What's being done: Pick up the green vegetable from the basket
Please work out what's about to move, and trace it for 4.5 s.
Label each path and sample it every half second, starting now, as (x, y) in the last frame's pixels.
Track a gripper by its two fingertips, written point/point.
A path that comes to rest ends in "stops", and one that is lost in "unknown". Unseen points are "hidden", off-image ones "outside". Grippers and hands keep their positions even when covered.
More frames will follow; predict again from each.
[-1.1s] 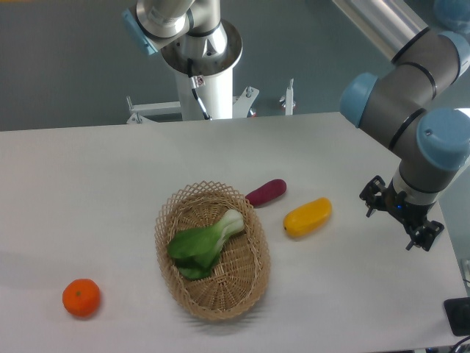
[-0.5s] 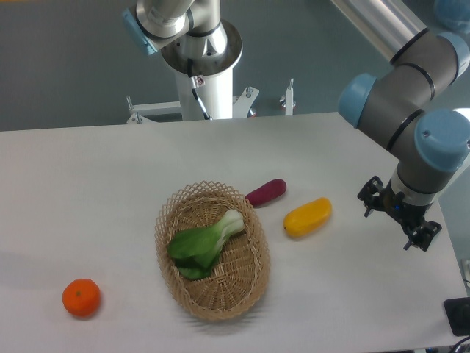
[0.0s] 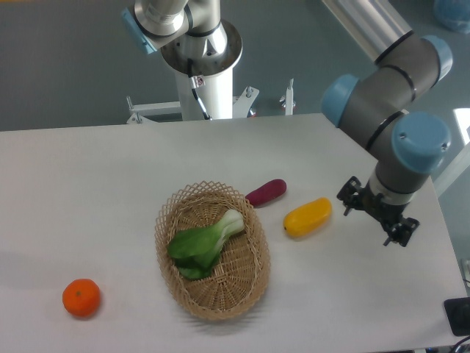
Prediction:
green bok choy: (204, 244) (204, 244) (204, 244) (204, 244) (204, 244) (205, 244) (212, 248) (241, 254) (289, 253) (316, 250)
black robot gripper: (345, 215)/(385, 246) (283, 218)/(319, 249) (232, 212)/(266, 242) (220, 215)/(247, 240) (216, 221)/(237, 240) (216, 225)/(229, 238) (223, 227)/(236, 238) (252, 229)/(265, 239) (299, 225)/(313, 236) (327, 221)/(341, 234)

